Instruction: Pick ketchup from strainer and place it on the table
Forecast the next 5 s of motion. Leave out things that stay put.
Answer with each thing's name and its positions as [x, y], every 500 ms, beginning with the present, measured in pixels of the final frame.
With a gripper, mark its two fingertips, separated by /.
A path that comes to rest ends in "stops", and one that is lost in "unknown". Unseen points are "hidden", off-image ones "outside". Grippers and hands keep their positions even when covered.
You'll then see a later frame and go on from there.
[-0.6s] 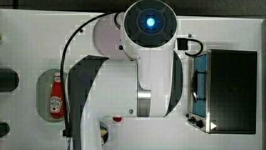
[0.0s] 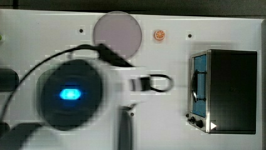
red ketchup bottle: hidden hidden [58, 96] [58, 96] [58, 96] [58, 96] [57, 94] [49, 95] [41, 83] [48, 63] [95, 43]
gripper: [128, 98]/[103, 79] [74, 98]/[49, 90] [43, 105]/[17, 104] [51, 103]/[29, 103] [62, 110]/[43, 109] [67, 106]/[50, 104] [62, 103]/[50, 102] [58, 105]/[45, 103] [29, 106]/[12, 102] [45, 76]/[28, 70] [111, 56]/[97, 48]

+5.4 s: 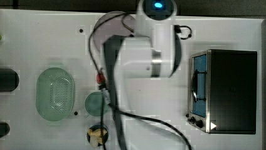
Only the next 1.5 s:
gripper: [150, 59]/[137, 51] [159, 71]/[146, 64] [144, 81]/[131, 76] [144, 85]/[130, 79]

